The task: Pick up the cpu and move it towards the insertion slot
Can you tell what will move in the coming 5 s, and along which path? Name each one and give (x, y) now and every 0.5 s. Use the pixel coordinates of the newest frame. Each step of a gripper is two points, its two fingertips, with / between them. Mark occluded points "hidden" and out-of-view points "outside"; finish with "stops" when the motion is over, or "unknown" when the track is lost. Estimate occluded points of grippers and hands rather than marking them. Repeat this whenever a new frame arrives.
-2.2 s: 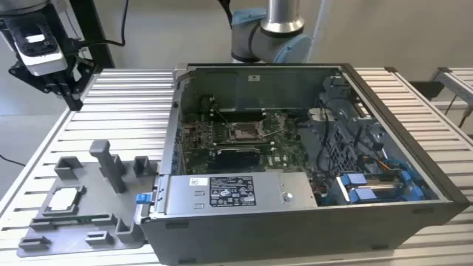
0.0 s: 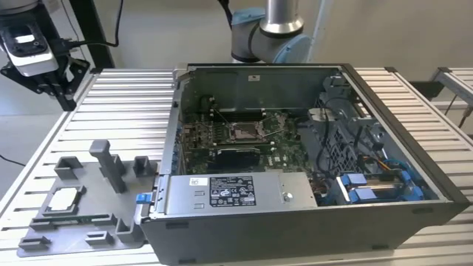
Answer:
gripper: (76, 107)/(76, 107) (71, 109)/(71, 109) (65, 112)/(65, 112) (59, 115)/(59, 115) (53, 118)/(53, 118) (49, 123)/(49, 123) (44, 127)/(44, 127) (41, 132)/(41, 132) (39, 135)/(39, 135) stops

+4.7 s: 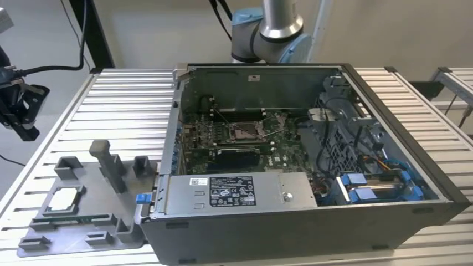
gripper: (38, 136)/(38, 136) (38, 136)/(38, 136) (38, 136)/(38, 136) (39, 137)/(39, 137) (41, 139)/(41, 139) (42, 142)/(42, 142) (44, 144)/(44, 144) (45, 146)/(45, 146) (47, 147)/(47, 147) (48, 149)/(48, 149) (49, 151)/(49, 151)

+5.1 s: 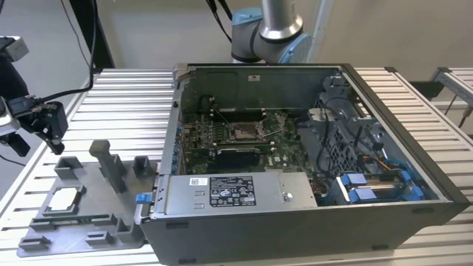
gripper: (50, 152)/(50, 152) (51, 155)/(51, 155) (52, 157)/(52, 157) (54, 160)/(54, 160) (56, 163)/(56, 163) (57, 165)/(57, 165) (59, 168)/(59, 168) (61, 171)/(61, 171) (63, 172)/(63, 172) stops

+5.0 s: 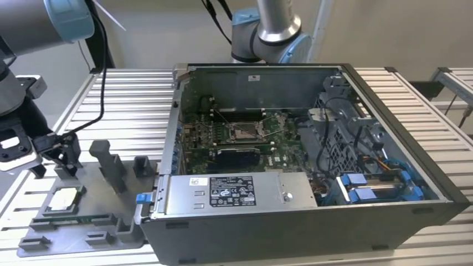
gripper: (64, 174)/(64, 174) (65, 176)/(65, 176) (66, 177)/(66, 177) (65, 180)/(65, 180) (64, 184)/(64, 184) (64, 187)/(64, 187) (64, 189)/(64, 189) (64, 189)/(64, 189) (84, 184)/(37, 188) (84, 186)/(38, 189) (86, 189)/(40, 192)

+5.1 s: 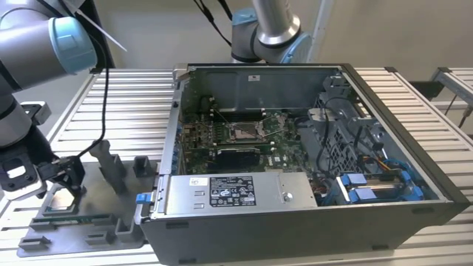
gripper: (86, 189)/(40, 192) (87, 191)/(41, 194) (87, 192)/(42, 195) (87, 192)/(42, 196) (87, 193)/(42, 196) (88, 193)/(42, 196) (88, 194)/(43, 197) (88, 194)/(43, 197) (88, 194)/(43, 197) (83, 195)/(49, 198) (69, 199)/(69, 199)

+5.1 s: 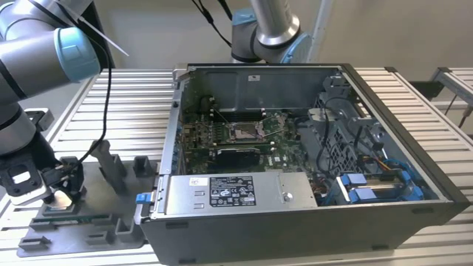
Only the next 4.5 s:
silver square CPU: (63, 199) (63, 199) (62, 198) (60, 196) (54, 191) (48, 185) (41, 177) (33, 170) (25, 161) (17, 154)
gripper: (69, 199)/(69, 199) (69, 199)/(69, 199) (69, 199)/(69, 199) (67, 197)/(67, 197) (63, 192)/(63, 192) (58, 186)/(58, 186) (49, 176)/(49, 176) (43, 169)/(43, 169) (36, 160)/(36, 160) (29, 152)/(29, 152)

